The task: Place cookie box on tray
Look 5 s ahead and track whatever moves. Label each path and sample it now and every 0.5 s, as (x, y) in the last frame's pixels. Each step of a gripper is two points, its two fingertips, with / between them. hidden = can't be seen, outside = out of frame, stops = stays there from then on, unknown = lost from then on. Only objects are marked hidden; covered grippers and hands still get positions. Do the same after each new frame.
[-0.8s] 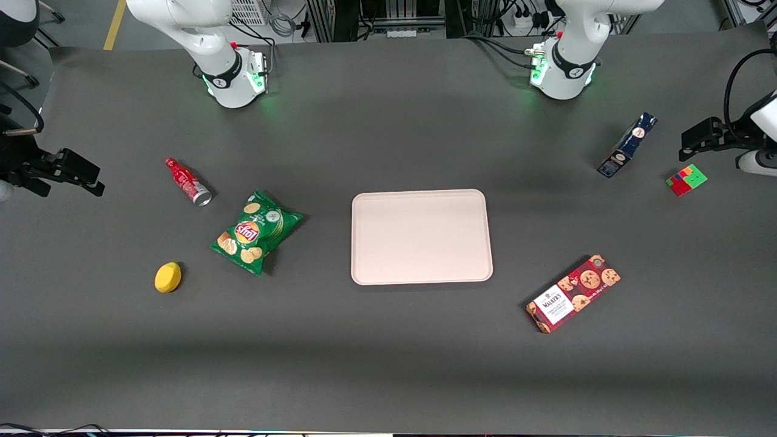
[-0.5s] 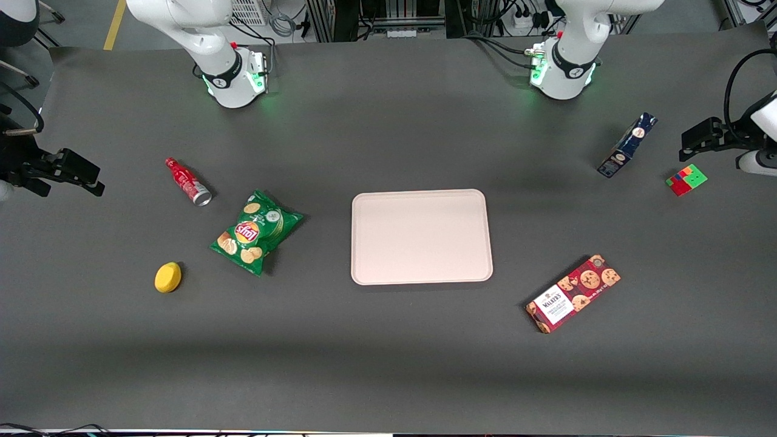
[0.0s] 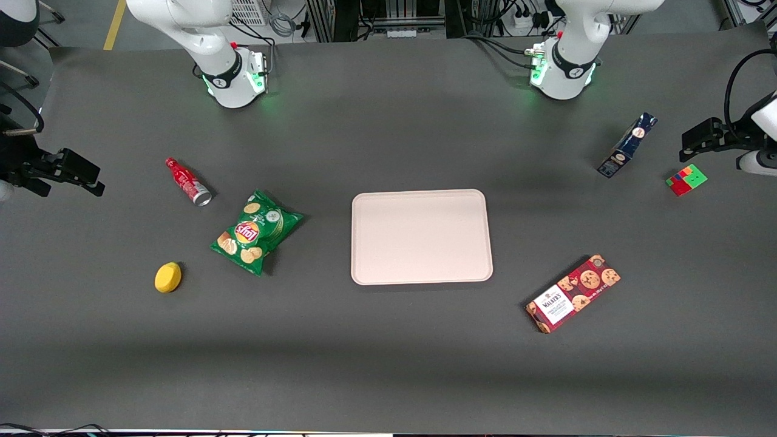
dark blue cookie box: (626, 144) (626, 144) (626, 144) (626, 144) (626, 144) (626, 144) (626, 144) (626, 147) (639, 148) (683, 143) (629, 153)
right gripper: (681, 151)/(681, 159) (700, 101)/(700, 109) (705, 62)/(704, 71) (672, 69)/(675, 79) (634, 115)/(643, 124) (625, 134)/(636, 142) (620, 135)/(632, 143) (621, 138)/(631, 145) (635, 136)/(645, 144) (681, 131)/(690, 140) (628, 142)/(636, 152)

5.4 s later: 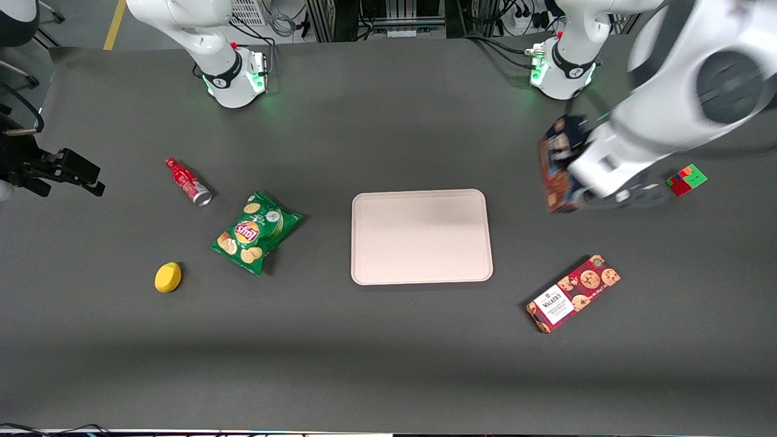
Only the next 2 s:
dark blue cookie box: (565, 164) (494, 218) (475, 234) stops
right gripper: (565, 154)/(571, 165) (492, 214)/(501, 220) (468, 229)/(482, 230) (473, 238)/(488, 239) (481, 243)/(495, 246)

